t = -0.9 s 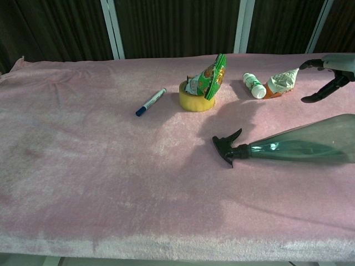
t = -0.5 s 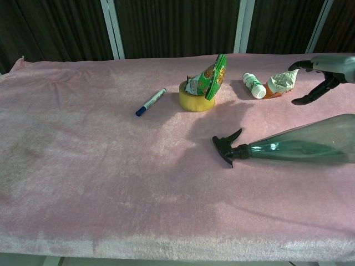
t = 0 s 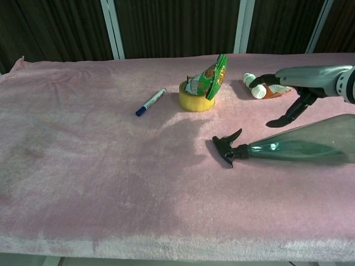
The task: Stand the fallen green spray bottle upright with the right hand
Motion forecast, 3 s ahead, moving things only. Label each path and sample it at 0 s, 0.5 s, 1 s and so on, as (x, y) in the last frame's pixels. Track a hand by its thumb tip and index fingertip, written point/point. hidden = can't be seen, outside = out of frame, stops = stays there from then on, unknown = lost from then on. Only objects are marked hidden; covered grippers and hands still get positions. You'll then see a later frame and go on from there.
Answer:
green spray bottle: (307, 142) (307, 142) (300, 136) (285, 115) (268, 91) (263, 92) (254, 93)
right robot hand: (267, 125)/(250, 86) (284, 156)/(269, 129) (269, 146)/(263, 125) (257, 115)/(258, 92) (262, 78)/(263, 45) (264, 79)/(265, 45) (257, 80)/(252, 46)

